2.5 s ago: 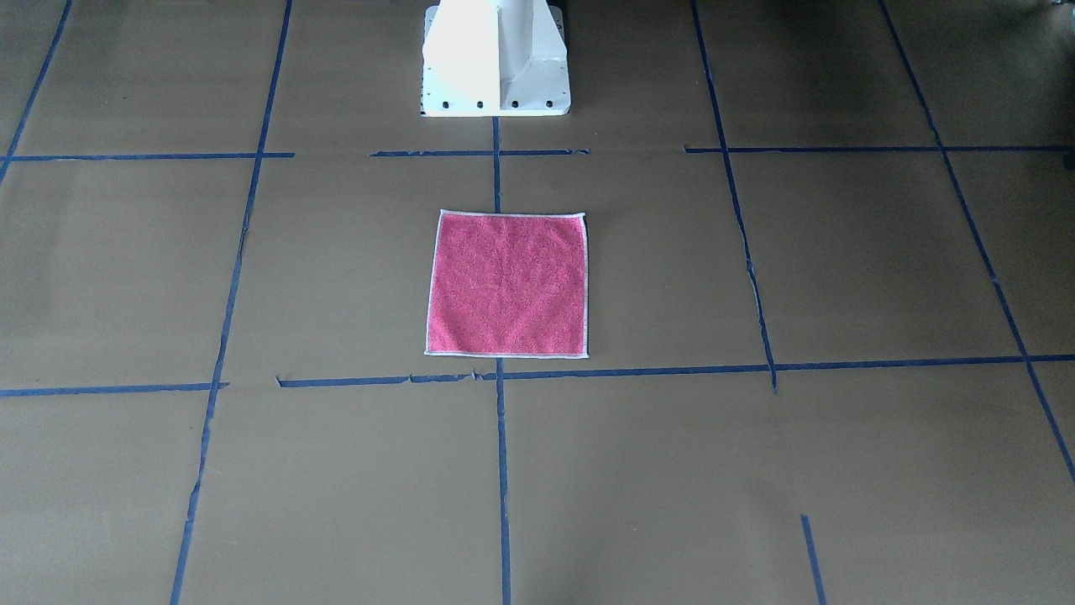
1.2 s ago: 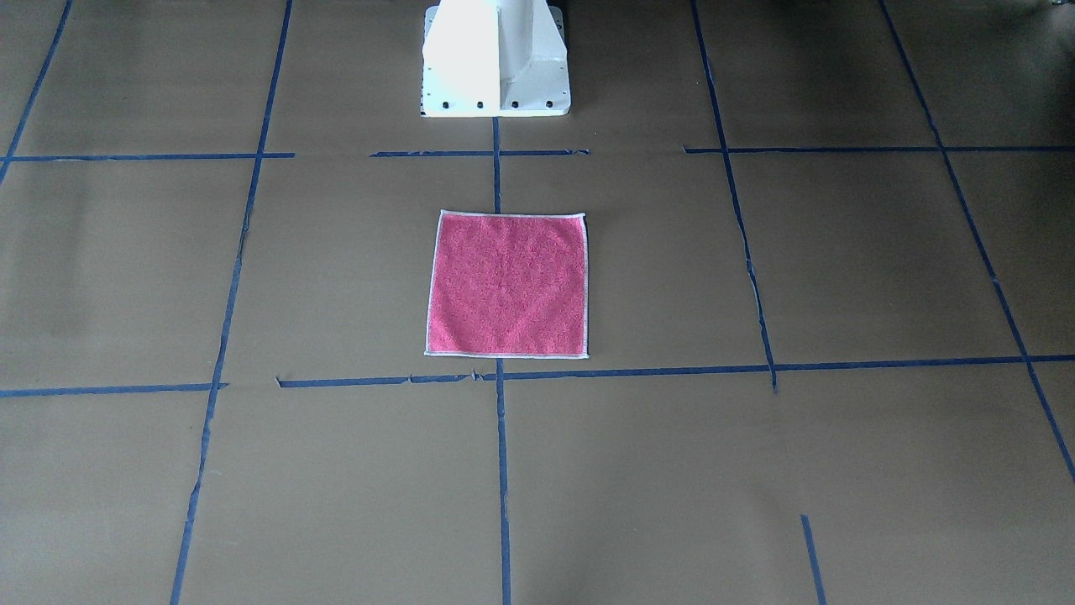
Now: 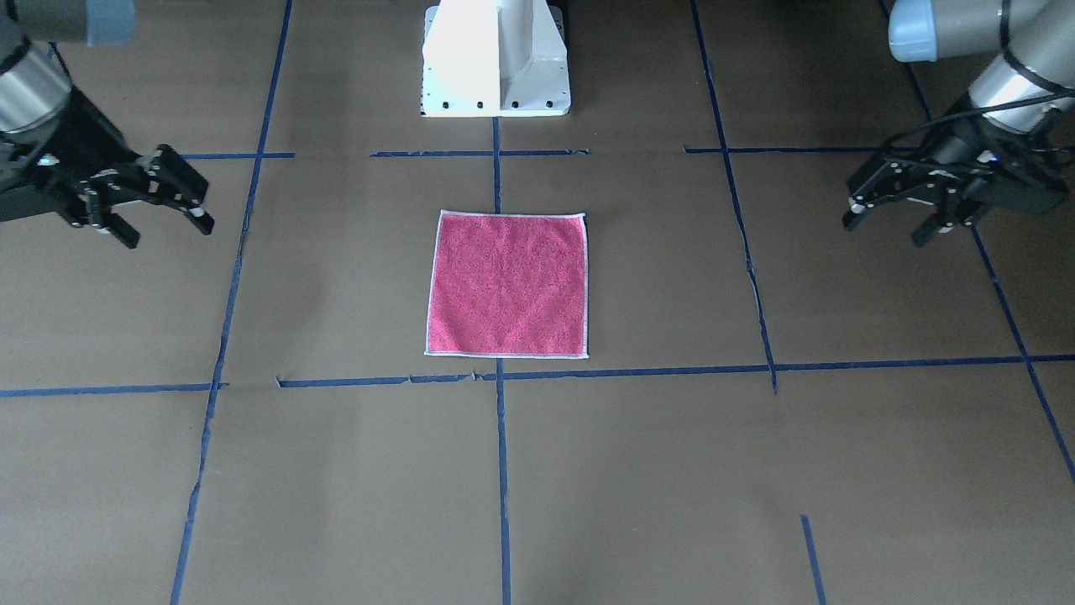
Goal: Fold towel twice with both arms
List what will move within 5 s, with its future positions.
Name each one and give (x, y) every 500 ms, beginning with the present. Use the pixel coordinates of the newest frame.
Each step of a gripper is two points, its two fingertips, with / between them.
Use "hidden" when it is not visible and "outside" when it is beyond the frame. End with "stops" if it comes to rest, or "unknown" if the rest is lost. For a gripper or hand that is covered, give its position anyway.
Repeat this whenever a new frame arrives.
robot's left gripper: (909, 242)/(845, 227) (731, 229)/(671, 225) (645, 205)/(589, 205) (623, 224)/(579, 226) (613, 224)/(573, 226) (605, 221)/(570, 223) (597, 214)/(567, 216) (589, 216)/(568, 218) (583, 219)/(574, 219) stops
robot's right gripper: (207, 229)/(138, 242) (357, 218)/(291, 222) (419, 197)/(357, 199) (439, 191)/(388, 189) (443, 197)/(400, 195) (452, 210)/(415, 209) (454, 213)/(419, 212) (454, 213)/(419, 212) (453, 214)/(418, 213) (452, 216)/(419, 214) (460, 225)/(428, 222)

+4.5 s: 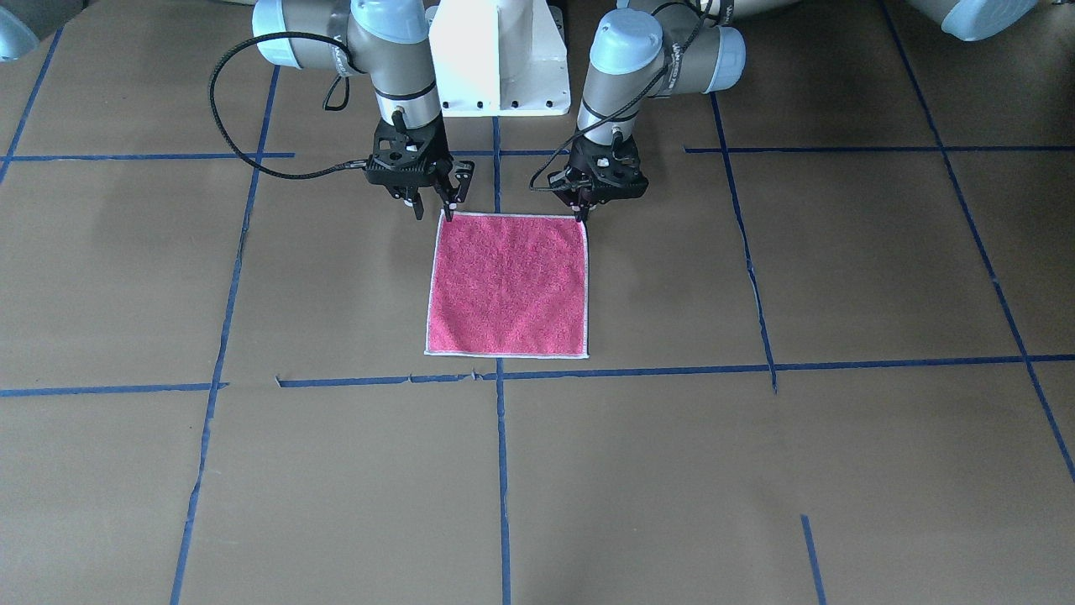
pink and gray towel: (509, 284) (509, 284) (509, 284) (509, 285) (507, 277) (502, 250) (501, 228) (508, 219) (509, 234) (510, 242) (510, 250)
robot's left gripper: (581, 219)/(577, 219) (579, 218)/(578, 218) (579, 219)/(579, 219) (580, 219)/(579, 220) (578, 218)/(577, 218) (569, 199)/(568, 199) (573, 142)/(572, 142) (584, 162)/(583, 162) (584, 197)/(583, 198) (583, 216)/(582, 216) (583, 240)/(582, 240)
robot's right gripper: (452, 217)/(420, 215) (461, 225)/(429, 222) (466, 218)/(437, 215) (459, 218)/(439, 216) (449, 217)/(449, 217) (442, 188)/(442, 188) (433, 147)/(433, 147) (430, 158)/(429, 158) (429, 189)/(429, 189) (432, 206)/(432, 205) (434, 237)/(432, 236)

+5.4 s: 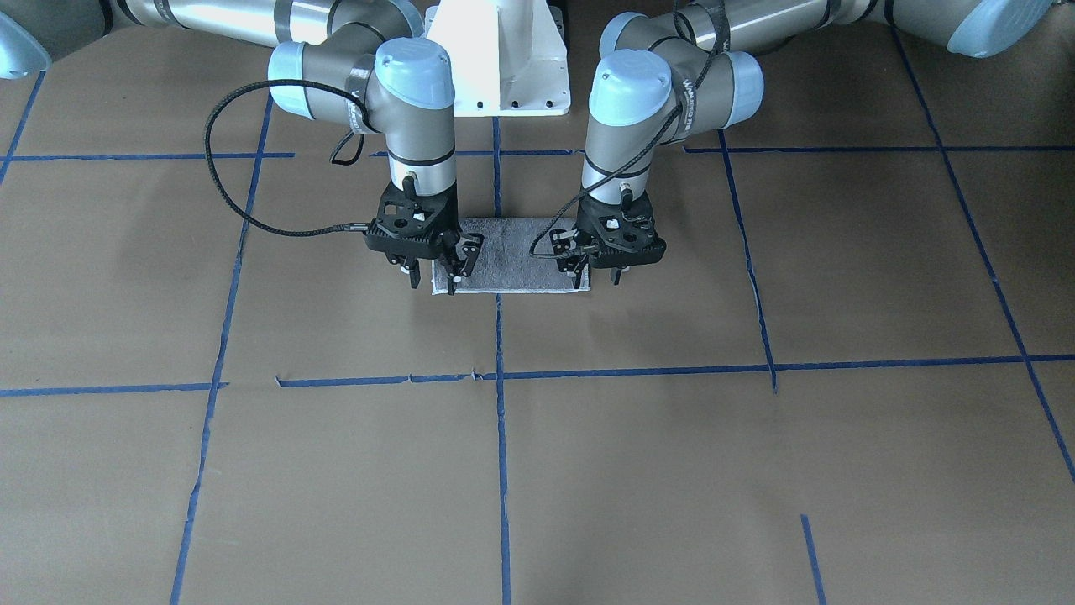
pink and gray towel: (511, 255) (511, 255) (511, 255) (511, 255) (511, 255) (508, 255) (504, 255) (493, 256) (479, 258) (463, 259) (442, 262)
robot's left gripper: (608, 278)/(577, 281) (628, 283)/(570, 287) (618, 254)/(563, 255) (597, 232)/(555, 234) (594, 231)/(560, 233) (573, 230)/(572, 230) (558, 226)/(557, 226) (522, 222)/(521, 223) (474, 235)/(474, 235) (445, 237)/(444, 237) (416, 228)/(415, 228)
robot's right gripper: (448, 287)/(421, 282) (453, 288)/(391, 284) (399, 261)/(334, 265) (366, 252)/(299, 260) (364, 253)/(298, 260) (364, 254)/(297, 261) (363, 255)/(297, 261) (359, 256)/(292, 263) (326, 264)/(258, 272) (305, 269)/(236, 277) (304, 269)/(234, 277)

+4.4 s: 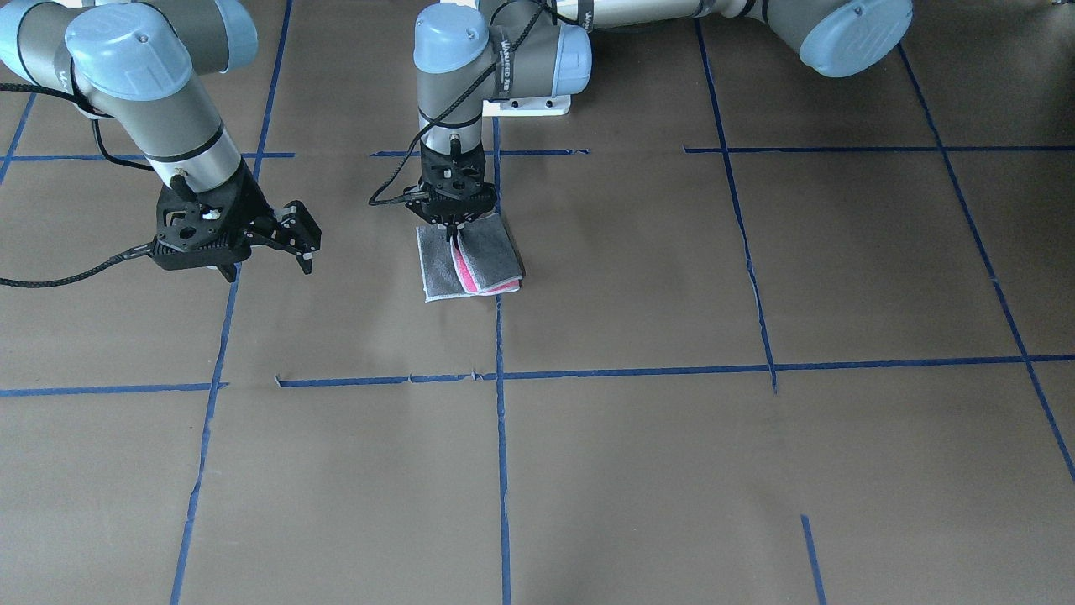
pink and gray towel: (469, 259) (447, 261) (438, 263) stops
robot's left gripper: (451, 238)/(450, 238) (422, 229)/(421, 229) (405, 237)/(402, 237) (429, 243)/(384, 244) (543, 243)/(481, 238) (732, 250)/(665, 236) (993, 245)/(921, 224) outside/(1063, 195) outside outside outside
robot's right gripper: (307, 268)/(237, 277) (304, 269)/(235, 277) (301, 268)/(231, 277) (278, 266)/(208, 279) (215, 271)/(142, 282) (100, 259)/(21, 273) outside outside outside stops

